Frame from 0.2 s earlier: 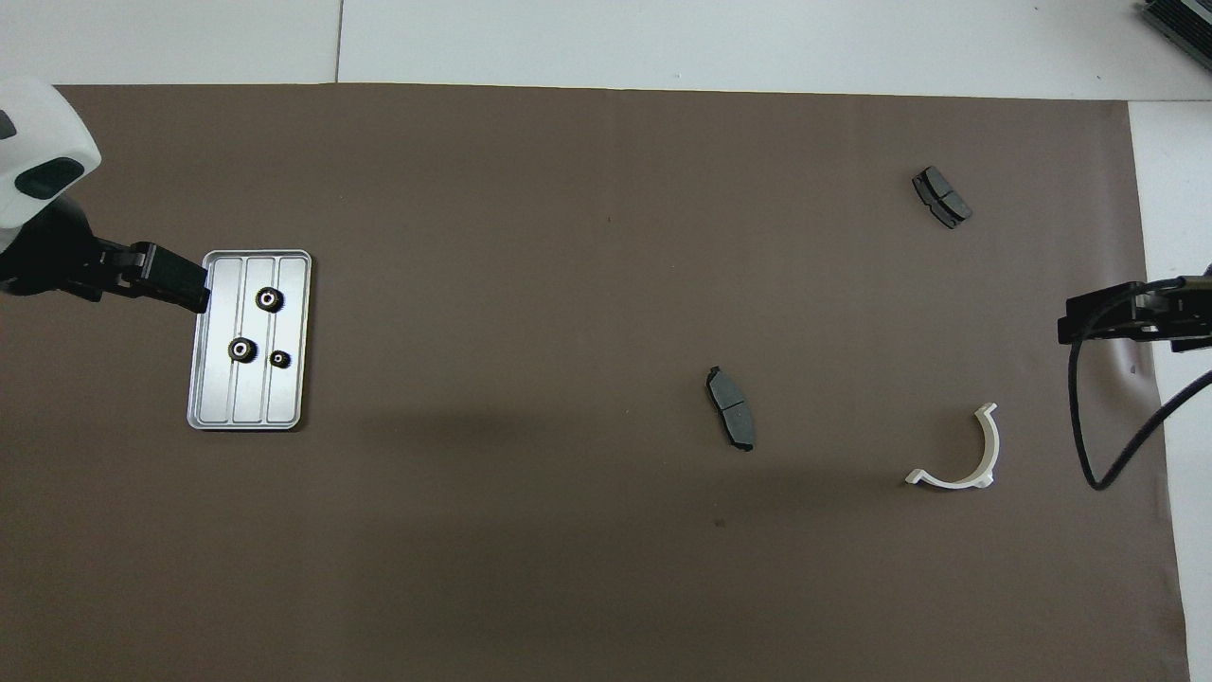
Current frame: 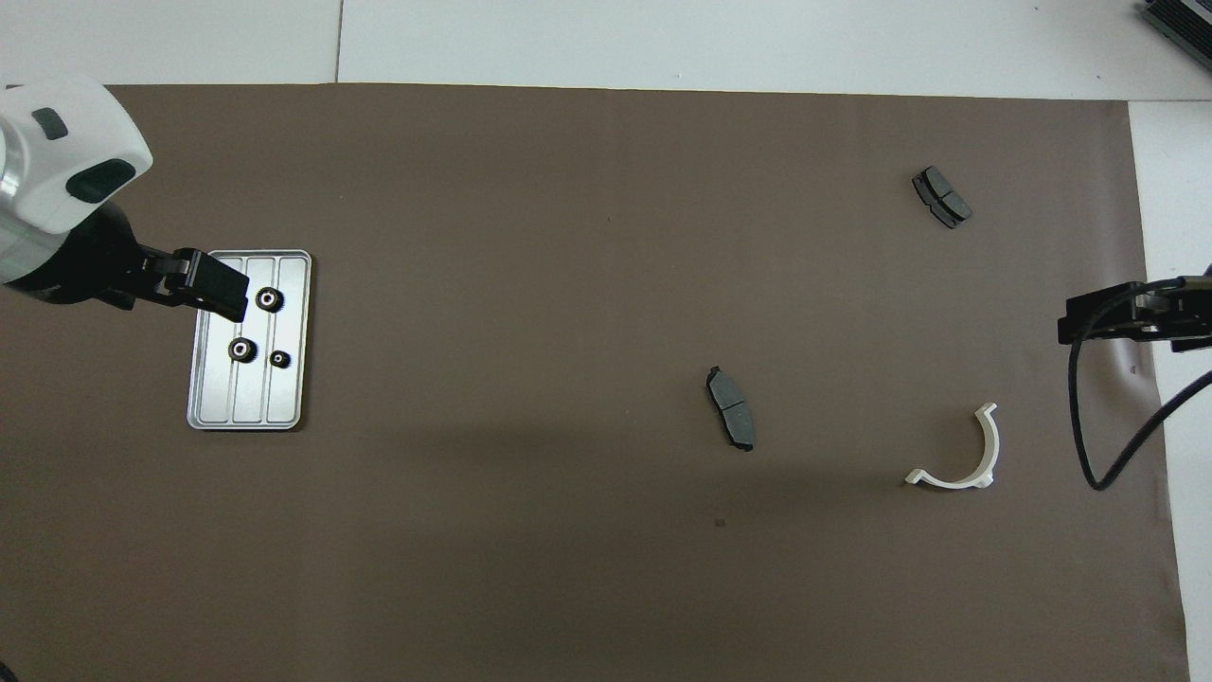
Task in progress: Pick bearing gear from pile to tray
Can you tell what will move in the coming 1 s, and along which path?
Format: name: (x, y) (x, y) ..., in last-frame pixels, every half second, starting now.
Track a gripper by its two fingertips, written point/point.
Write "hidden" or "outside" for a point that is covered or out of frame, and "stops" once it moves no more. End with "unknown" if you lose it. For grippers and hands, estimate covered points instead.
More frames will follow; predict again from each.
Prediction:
robot's left gripper: (233, 308)/(129, 297) (144, 295)/(37, 287) (119, 289)/(12, 284)

